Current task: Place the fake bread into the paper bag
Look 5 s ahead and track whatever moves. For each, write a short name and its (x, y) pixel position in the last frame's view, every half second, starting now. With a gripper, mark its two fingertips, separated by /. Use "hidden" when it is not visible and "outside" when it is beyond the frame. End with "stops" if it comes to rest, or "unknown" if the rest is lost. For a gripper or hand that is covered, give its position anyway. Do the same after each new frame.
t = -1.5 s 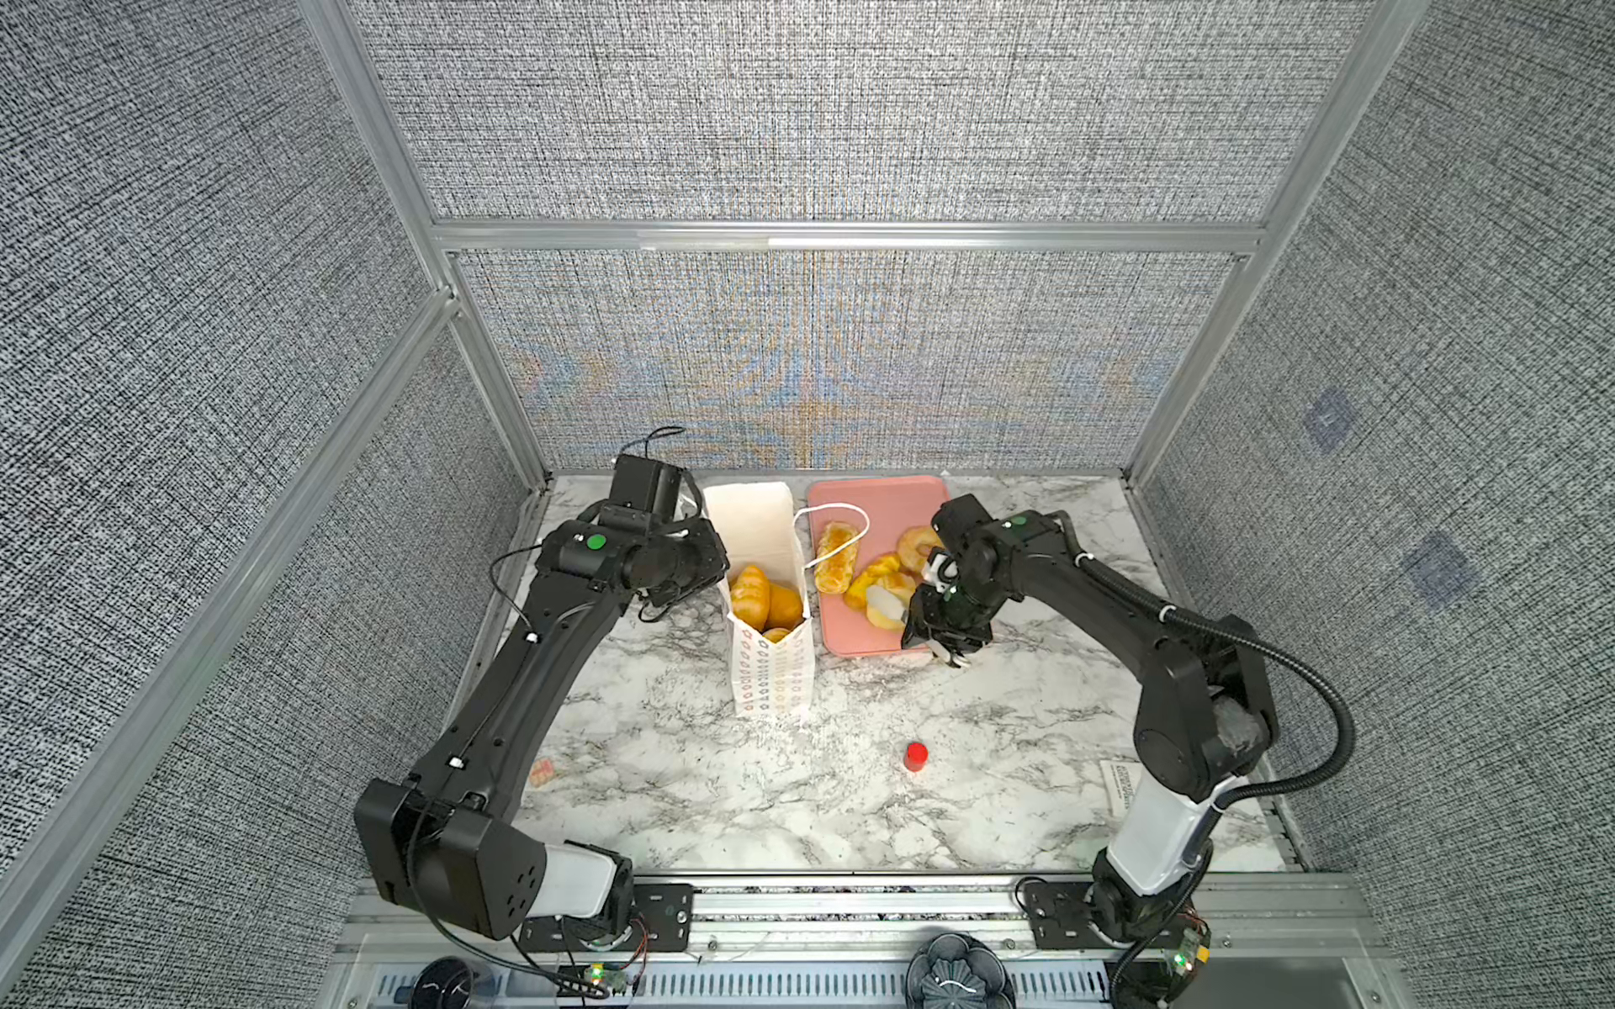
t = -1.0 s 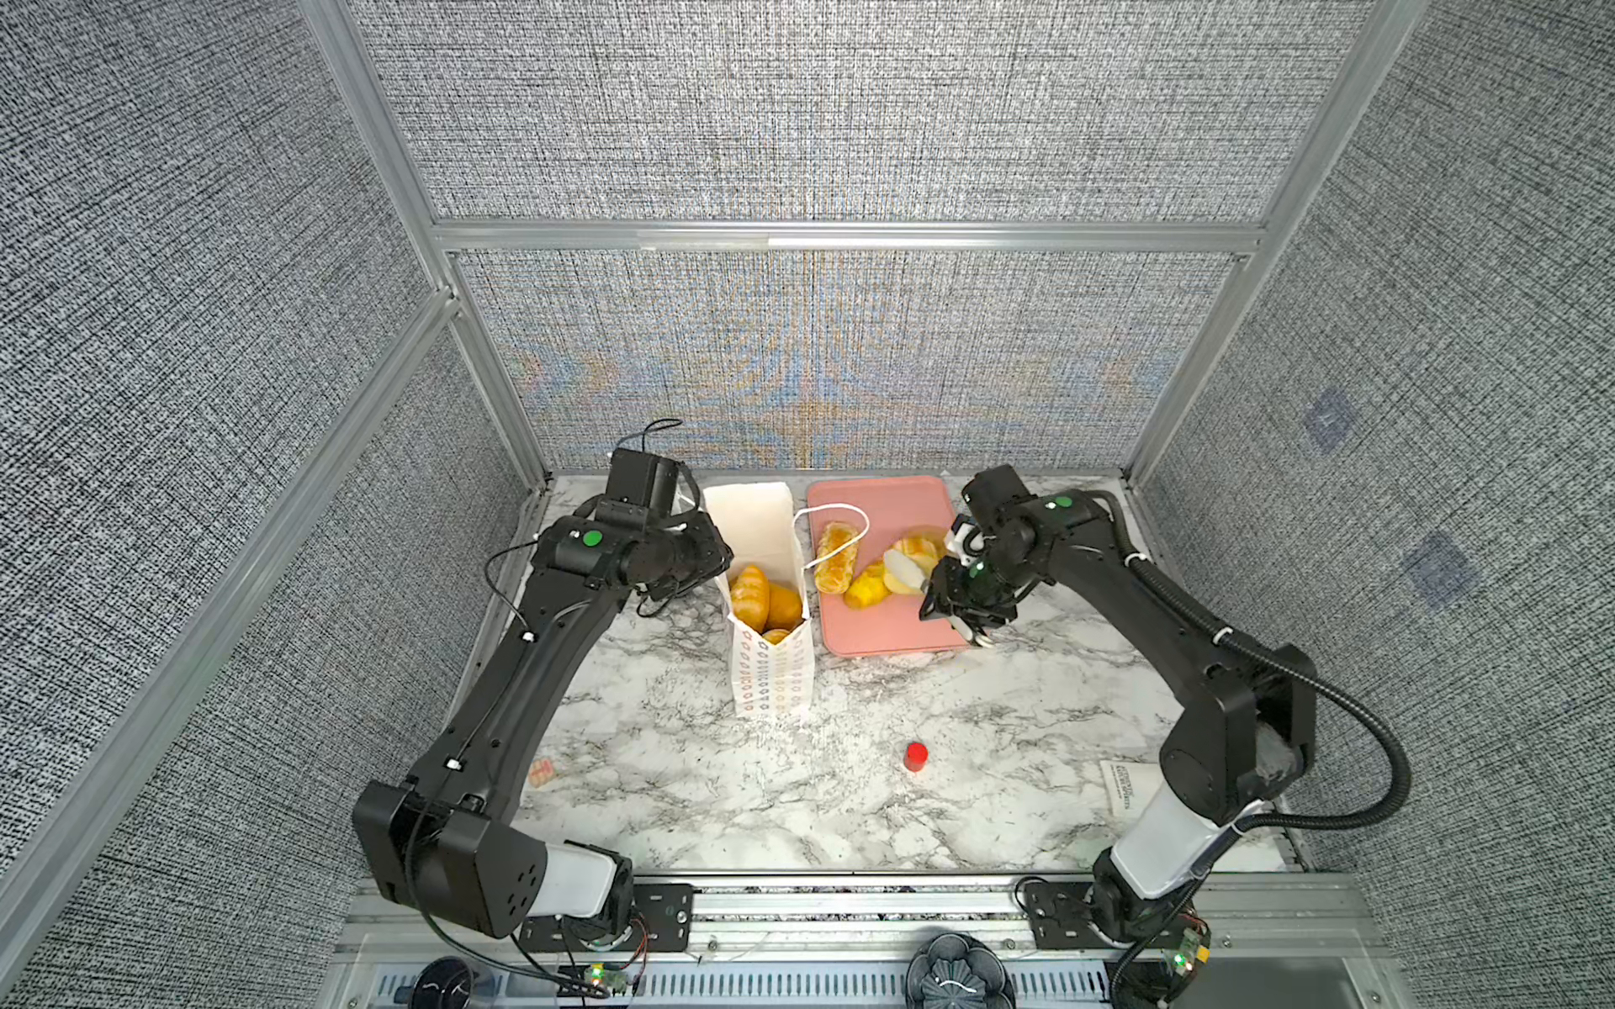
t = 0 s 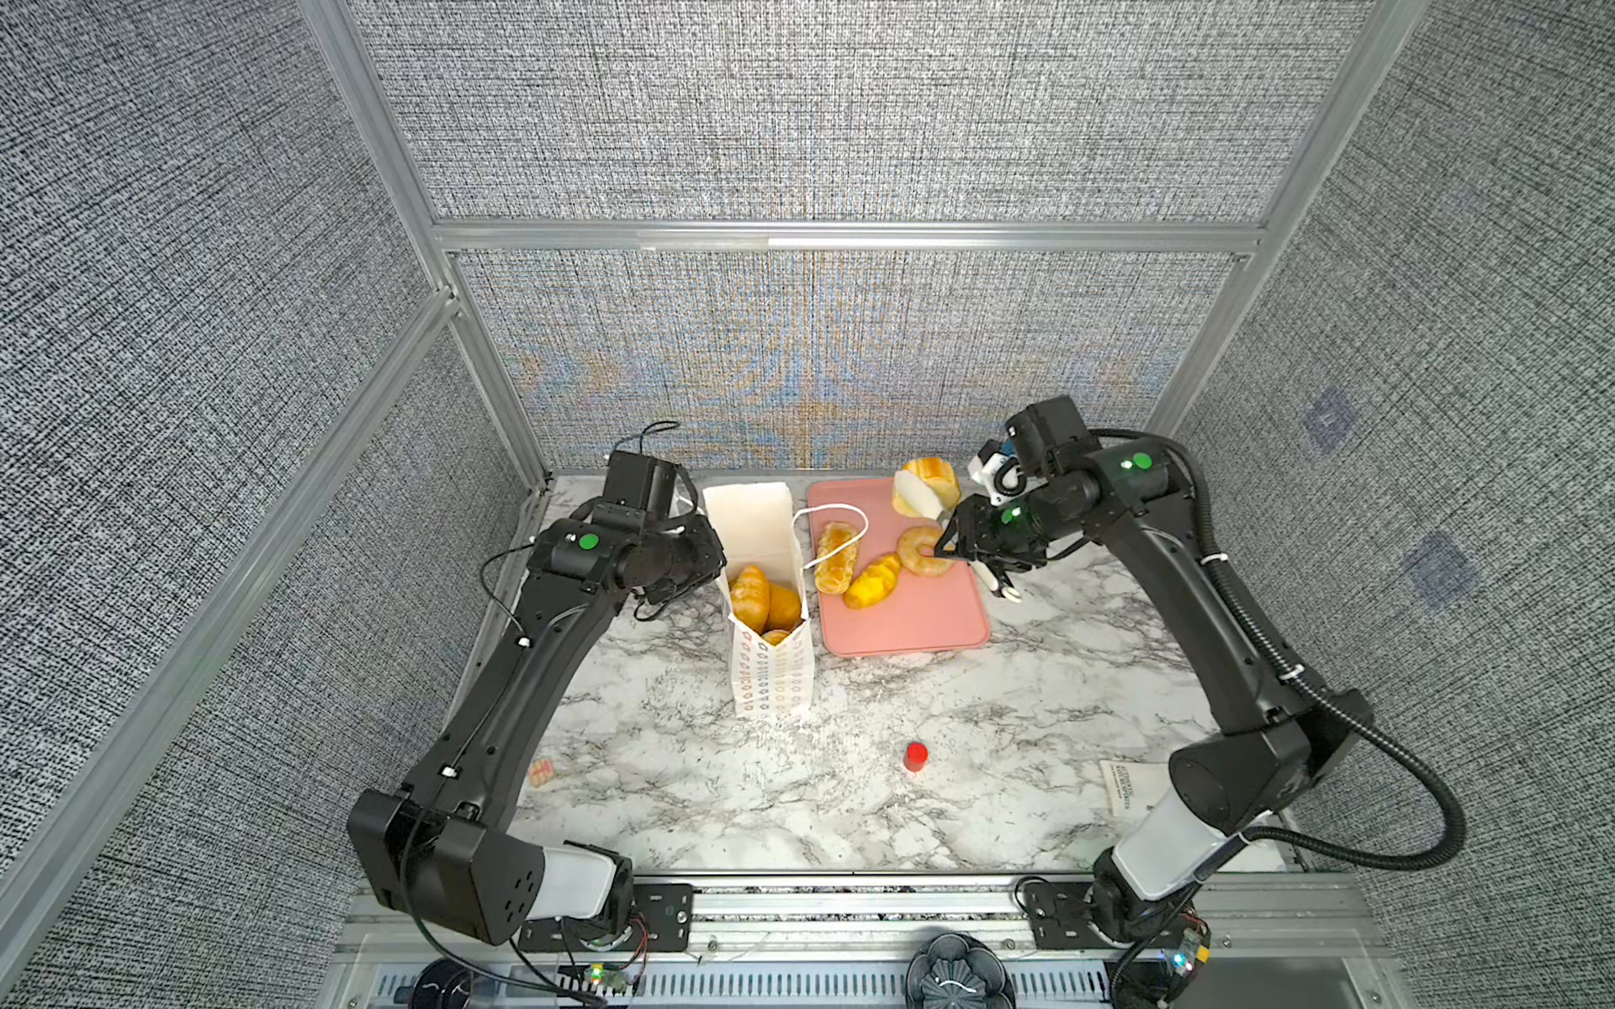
round yellow cake bread: (926, 484) (896, 465) (865, 446) (833, 441) (800, 479) (787, 510) (783, 526) (777, 542) (772, 567) (767, 588) (767, 588)
robot's right gripper: (937, 552)/(967, 559) (940, 525)/(967, 532) (915, 513)/(939, 517) (871, 535)/(894, 533) (851, 570)/(876, 561) (842, 594)/(868, 581) (838, 608)/(865, 594) (834, 612)/(866, 594) (838, 601)/(871, 582) (872, 558)/(908, 543) (928, 546)/(964, 547)

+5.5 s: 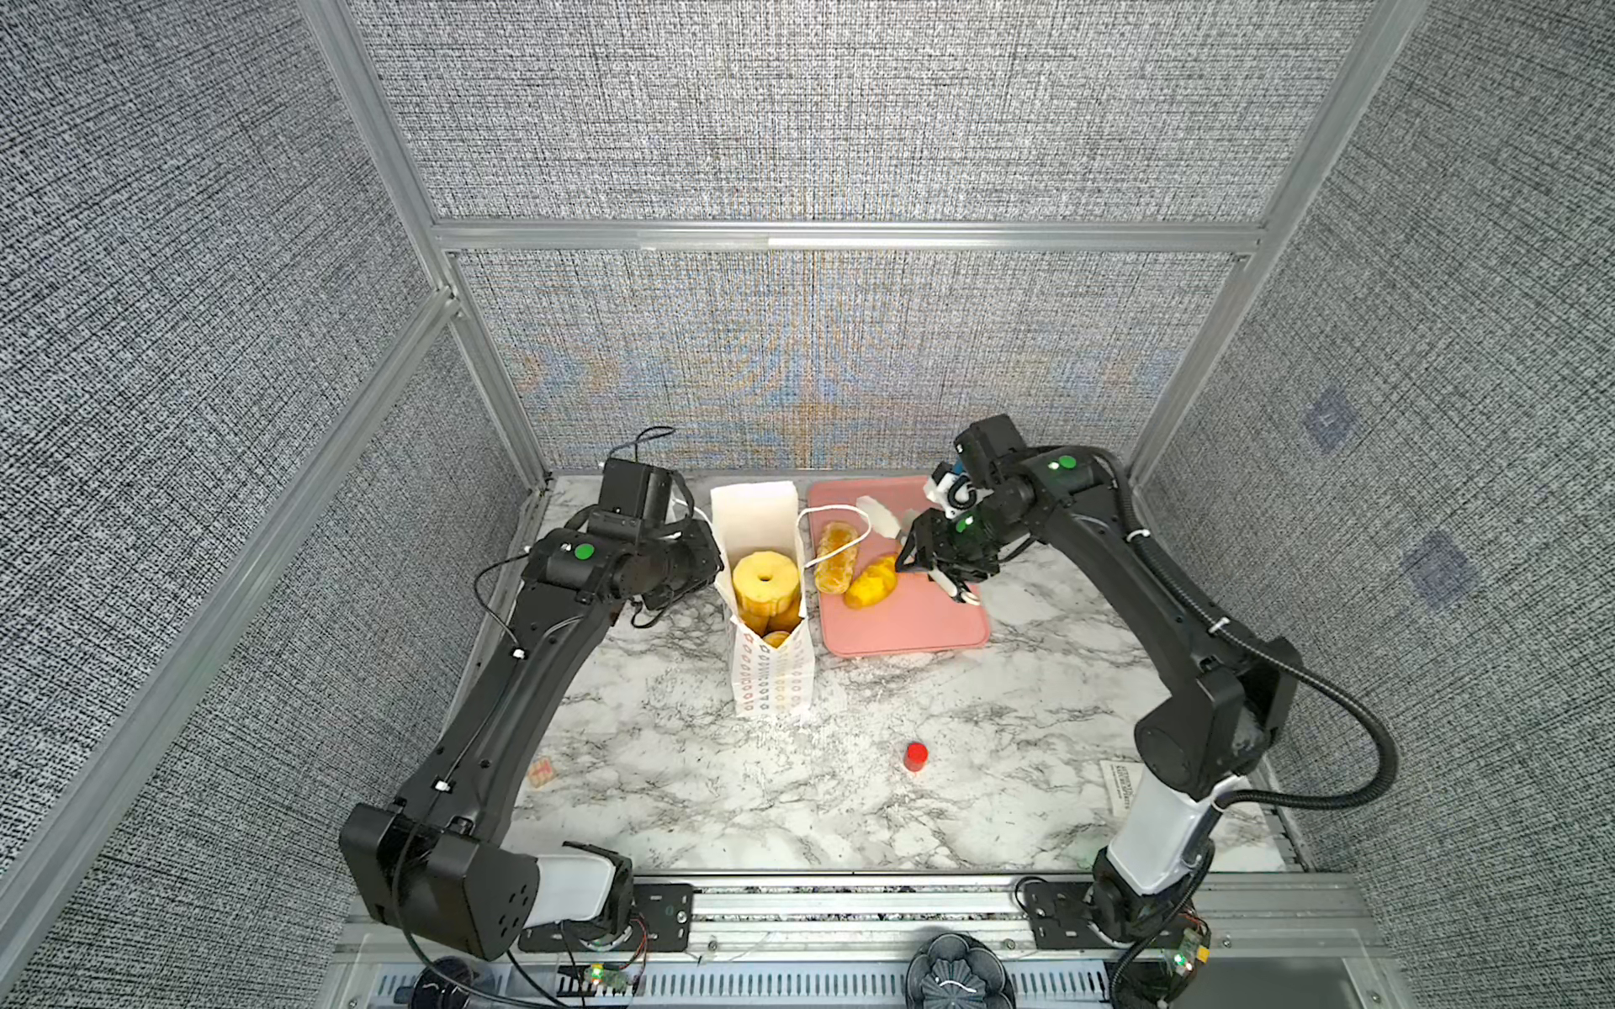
long twisted bread: (835, 557) (835, 557) (835, 557) (835, 557) (835, 557) (835, 557) (835, 557) (833, 557) (842, 554) (862, 538) (889, 516)
robot's right gripper: (898, 568)/(928, 576) (880, 577)/(908, 587) (870, 587)/(897, 597) (857, 583)/(882, 593) (852, 583)/(877, 593) (849, 582)/(874, 592) (845, 584)/(867, 594) (853, 585)/(869, 593) (866, 582)/(877, 588) (888, 572)/(899, 578) (920, 559)/(932, 564)

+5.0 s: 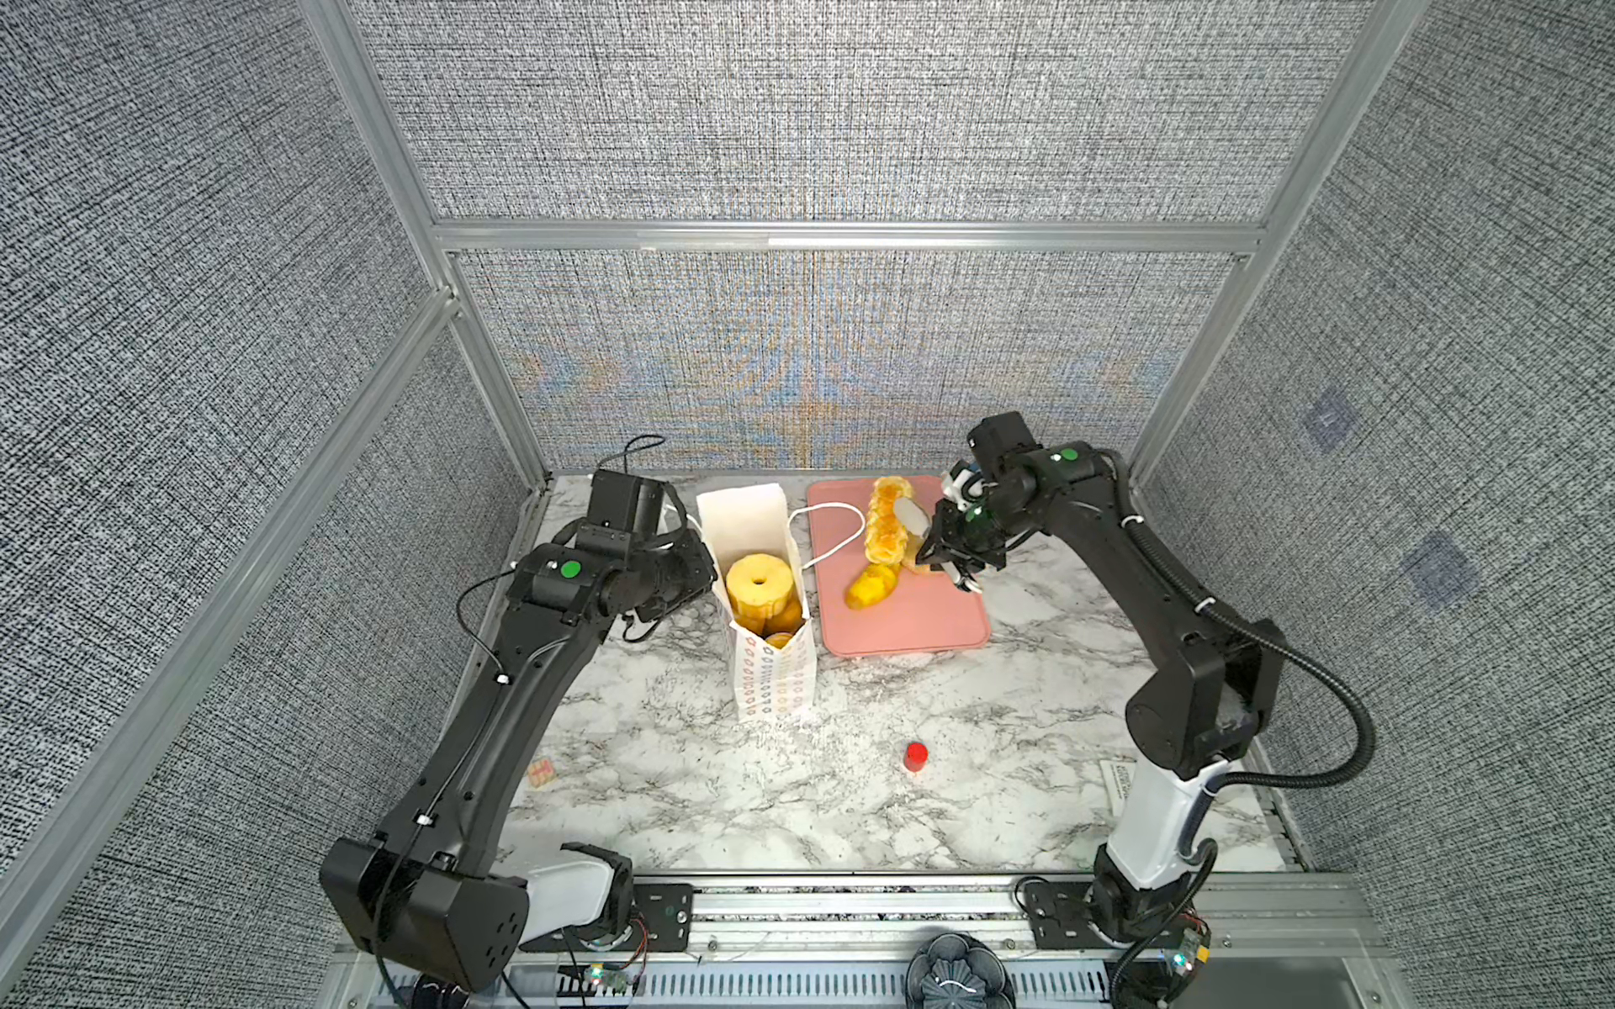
long twisted bread: (888, 520) (901, 467) (895, 439) (865, 424) (828, 439) (793, 466) (772, 500) (763, 533) (767, 573) stops
robot's right gripper: (918, 561)/(930, 565) (936, 522)/(948, 527) (937, 503)/(949, 508) (915, 498)/(927, 501) (882, 514)/(894, 516) (853, 539)/(865, 539) (838, 571)/(852, 569) (824, 591)/(846, 585) (821, 586)/(855, 576) (879, 545)/(915, 542) (933, 584)/(968, 592)

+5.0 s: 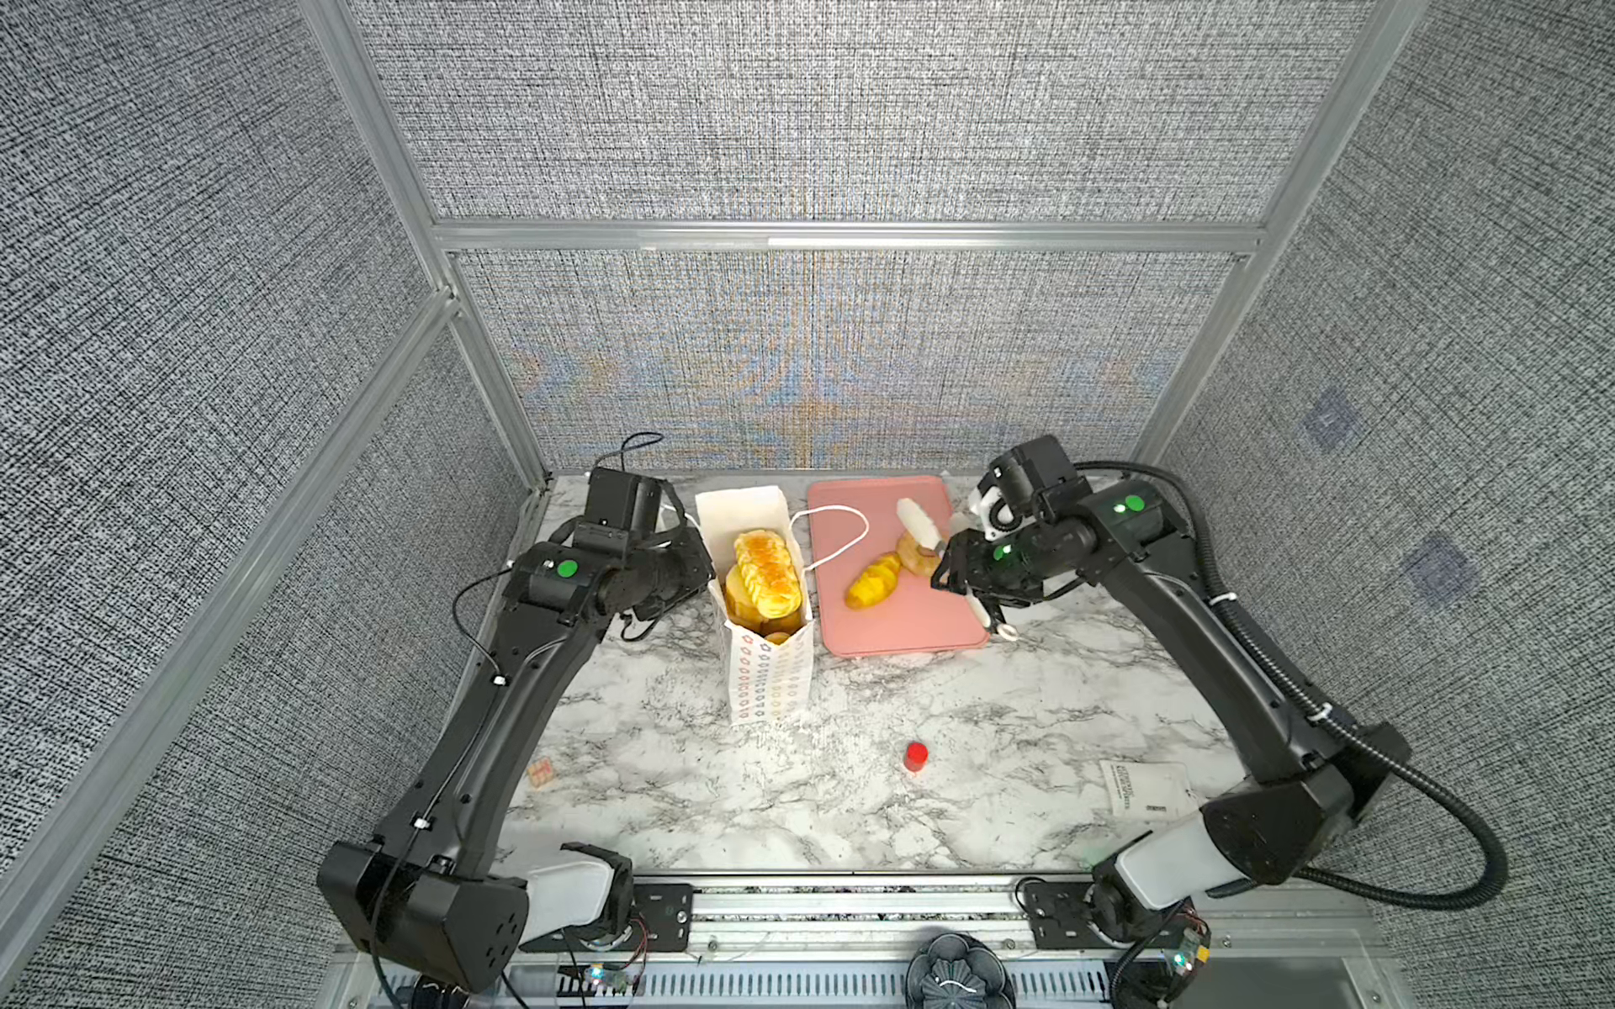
yellow croissant: (873, 580) (873, 580) (873, 580) (873, 580) (873, 580) (873, 580) (871, 580) (871, 580) (875, 582) (880, 565) (888, 527)
robot's right gripper: (933, 583)/(968, 592) (924, 603)/(958, 613) (914, 610)/(946, 623) (902, 611)/(930, 626) (891, 608)/(916, 623) (885, 606)/(910, 622) (880, 604)/(904, 620) (878, 606)/(898, 620) (886, 608)/(900, 618) (891, 594)/(904, 602) (903, 564)/(916, 572)

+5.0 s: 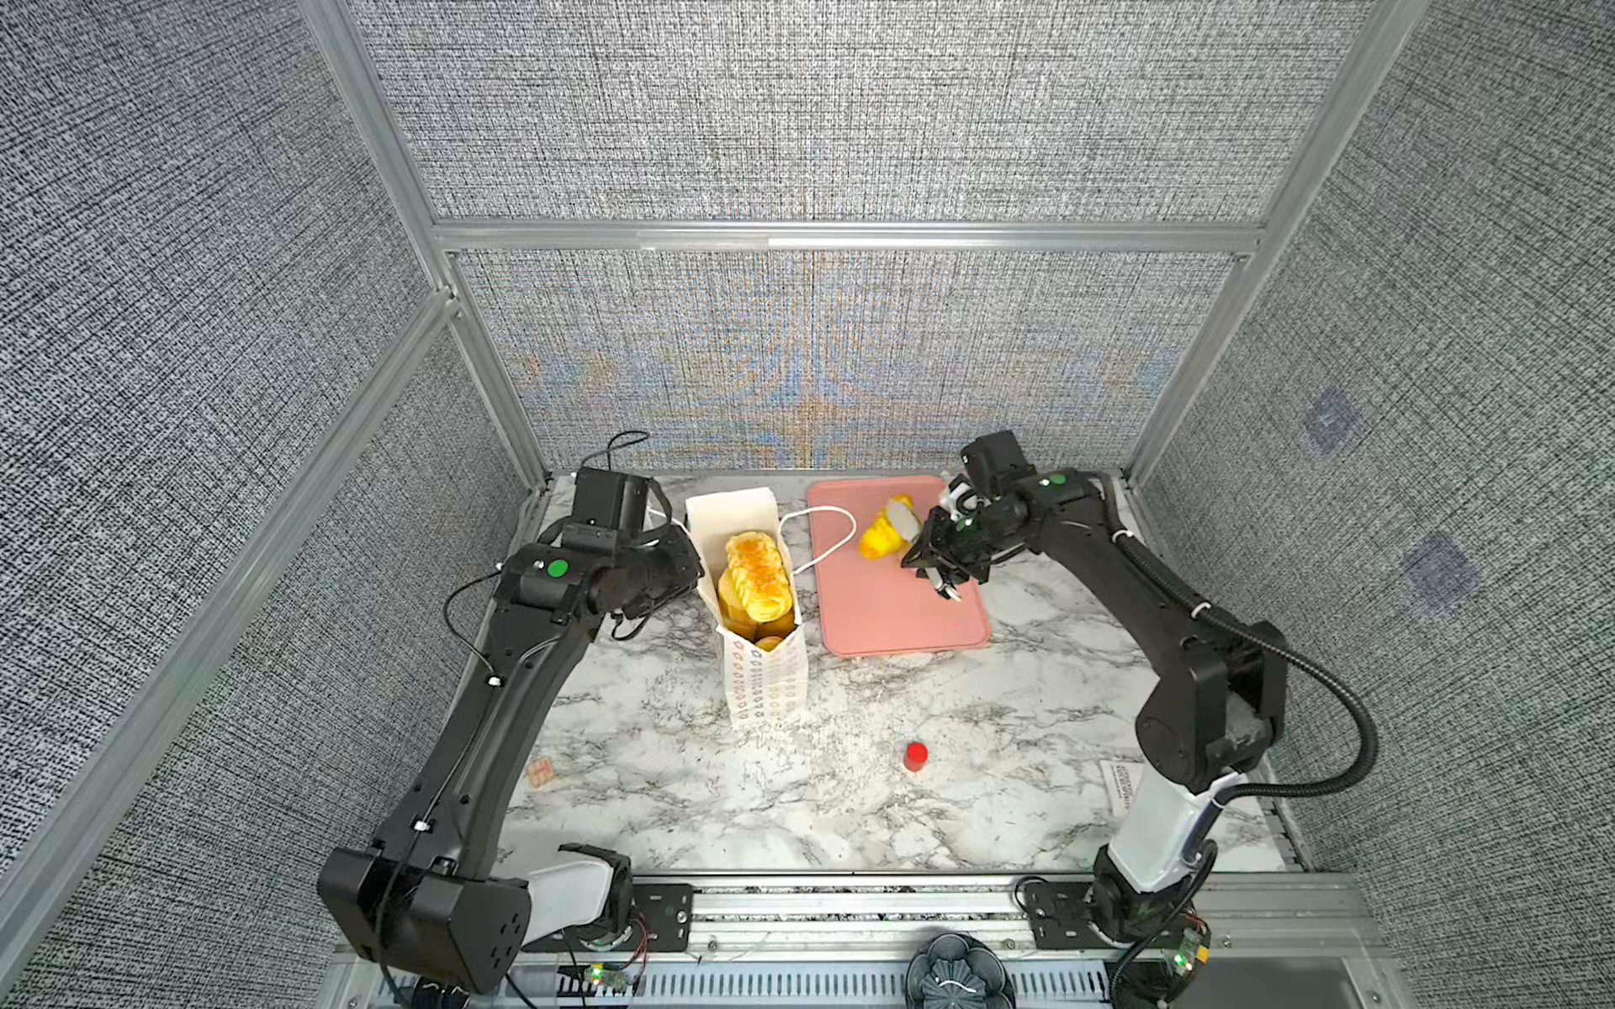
yellow croissant: (888, 527) (901, 479) (888, 429) (837, 462) (785, 495) (743, 524) (734, 535) (725, 546) stops
robot's right gripper: (903, 564)/(916, 572) (920, 527)/(933, 534) (914, 497)/(930, 501) (854, 506)/(870, 503) (807, 544)/(825, 539) (797, 582)/(817, 575) (785, 590)/(818, 578) (799, 575)/(832, 564) (862, 537)/(894, 532) (920, 551)/(951, 552) (955, 579)/(984, 589)

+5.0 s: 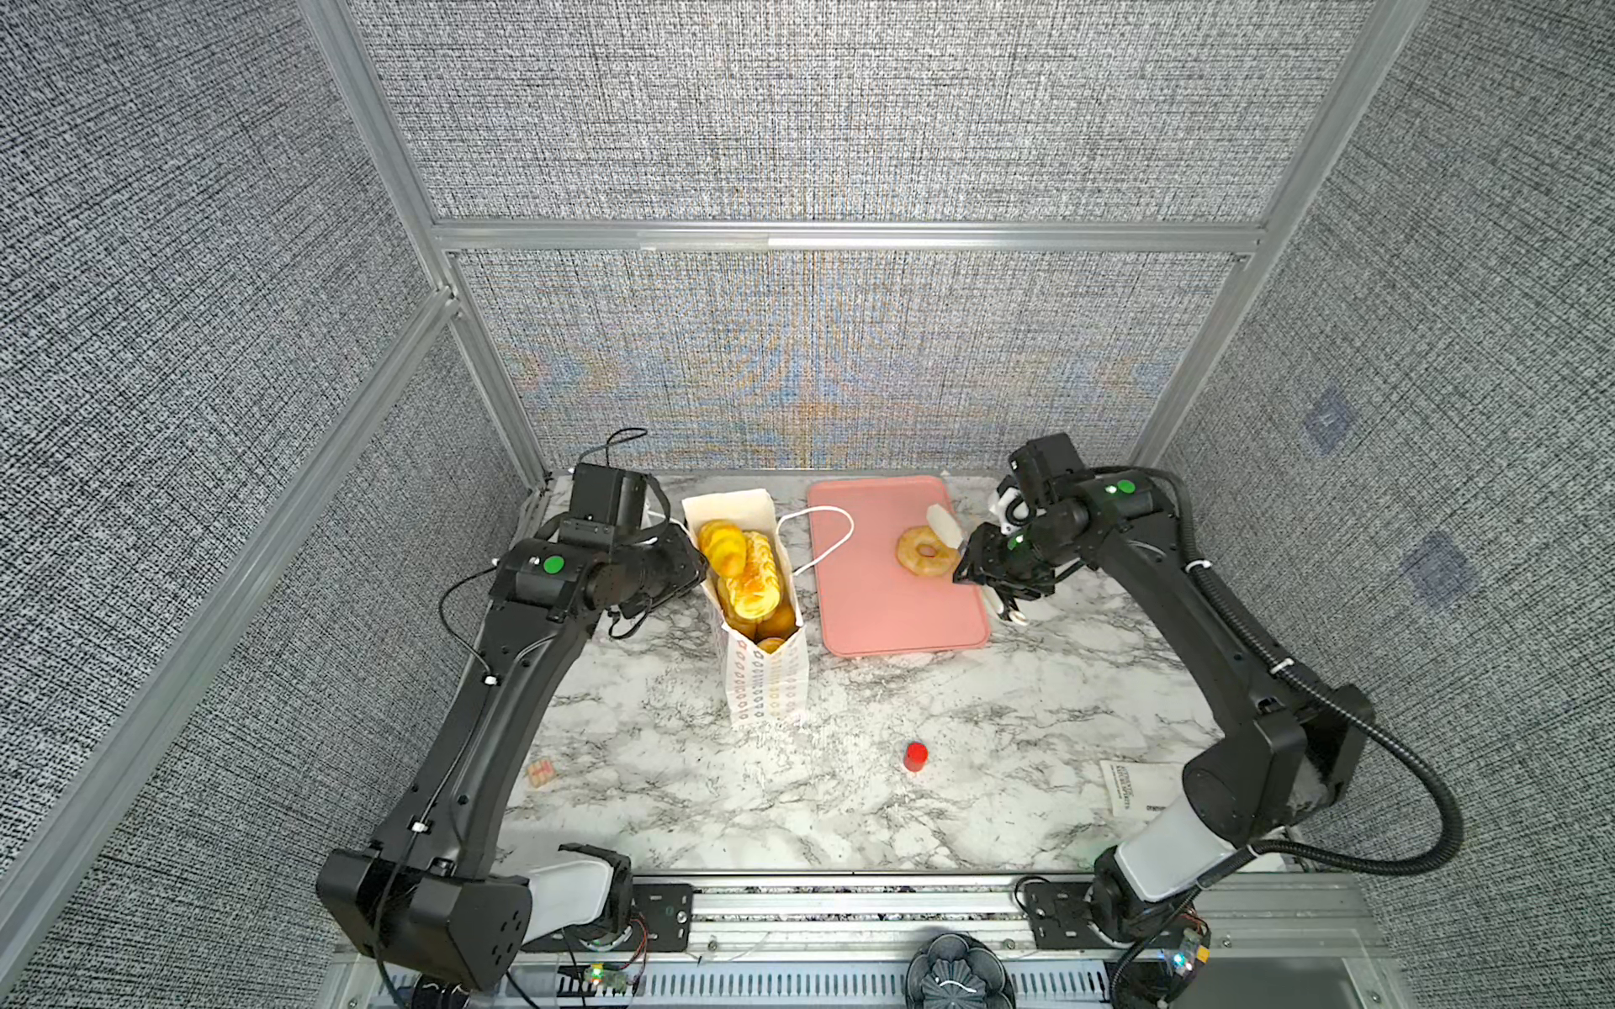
ring-shaped bagel: (924, 550) (924, 550) (924, 550) (924, 550) (924, 550) (924, 550) (922, 550) (926, 535) (939, 520) (954, 487) (944, 441)
robot's right gripper: (955, 579)/(984, 588) (967, 588)/(992, 604) (964, 591)/(987, 610) (956, 587)/(978, 606) (950, 585)/(969, 602) (947, 585)/(964, 600) (945, 586)/(959, 598) (954, 576)/(963, 584) (967, 565)/(977, 573) (986, 543)/(996, 550) (984, 514)/(996, 519)

